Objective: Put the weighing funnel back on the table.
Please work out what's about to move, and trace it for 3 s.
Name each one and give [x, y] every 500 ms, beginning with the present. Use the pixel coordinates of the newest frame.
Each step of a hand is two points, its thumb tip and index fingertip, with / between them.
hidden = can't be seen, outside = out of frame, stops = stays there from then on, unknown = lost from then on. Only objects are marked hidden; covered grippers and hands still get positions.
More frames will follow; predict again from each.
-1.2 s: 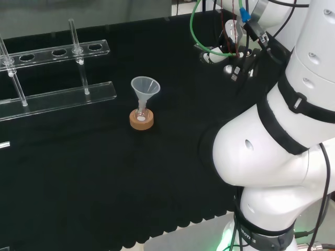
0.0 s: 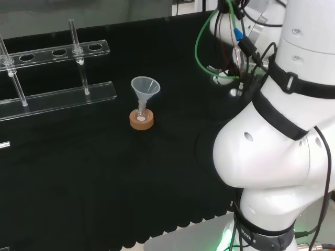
small clear glass weighing funnel: [217, 74] [213, 89] [211, 99] stops
white robot hand: [214, 79]/[222, 71] [210, 94]/[219, 86] [208, 105]/[217, 96] [203, 102]/[213, 91] [191, 91]/[206, 75] [183, 70]/[202, 49] [181, 55]/[200, 33]

